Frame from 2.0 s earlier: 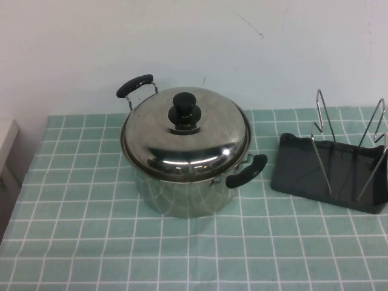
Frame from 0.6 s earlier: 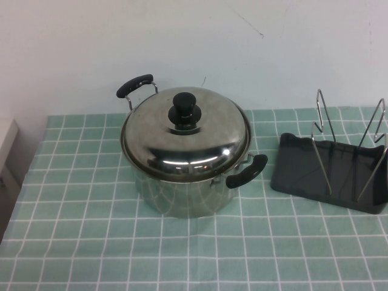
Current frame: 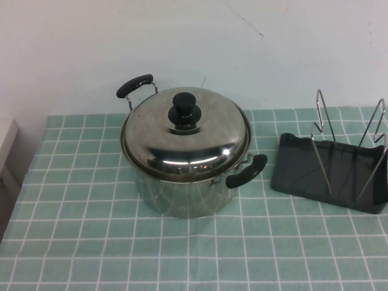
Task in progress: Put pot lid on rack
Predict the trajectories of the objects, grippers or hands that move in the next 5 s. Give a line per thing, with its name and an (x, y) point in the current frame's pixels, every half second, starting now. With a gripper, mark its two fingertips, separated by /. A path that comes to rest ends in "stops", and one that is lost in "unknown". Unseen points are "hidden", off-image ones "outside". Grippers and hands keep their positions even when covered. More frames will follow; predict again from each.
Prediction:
steel pot lid with black knob: (186, 132) (186, 132) (186, 132) (186, 132) (186, 132) (191, 123) (220, 78) (249, 33) (330, 103) (373, 149) hidden
left gripper: outside outside (116, 80)/(125, 82) (150, 99)/(176, 107) (165, 102)/(201, 108) (176, 91)/(215, 94) (199, 47)/(229, 52) (221, 3)/(242, 9) (324, 39)/(352, 52) (367, 82)/(387, 97) (387, 24)/(387, 70)

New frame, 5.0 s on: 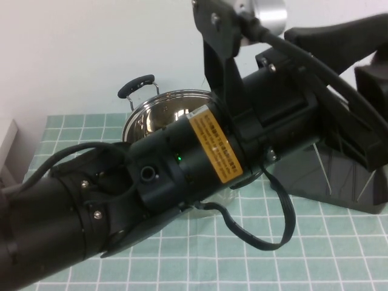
steel pot lid with black knob: hidden hidden (376, 78) (363, 91) (349, 108) (343, 123) (347, 123) stops
left gripper: (387, 24)/(387, 70) (303, 46)/(347, 65) (178, 60)/(184, 66) (174, 89)/(180, 95) (172, 106)/(178, 111) (167, 112)/(173, 117) (124, 132)/(131, 137) (36, 160)/(42, 165) outside (36, 269)/(44, 277) (36, 274)/(44, 282)
right gripper: outside outside outside outside (339, 86)/(346, 82) (334, 92)/(346, 87) (341, 82)/(358, 76) outside outside outside outside

